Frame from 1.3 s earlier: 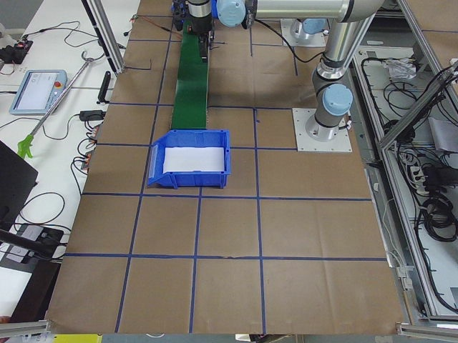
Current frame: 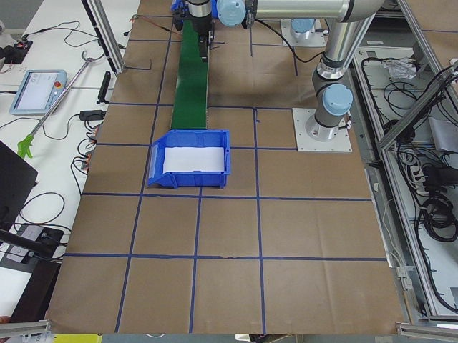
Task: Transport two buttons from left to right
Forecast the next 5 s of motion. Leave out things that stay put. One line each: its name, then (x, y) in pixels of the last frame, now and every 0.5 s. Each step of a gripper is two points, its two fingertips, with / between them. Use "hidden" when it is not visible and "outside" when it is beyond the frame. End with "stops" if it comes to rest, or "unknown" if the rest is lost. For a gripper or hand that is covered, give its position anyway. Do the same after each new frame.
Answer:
robot's right gripper: outside outside outside outside (194, 1)/outside (192, 1)/outside outside outside outside outside outside

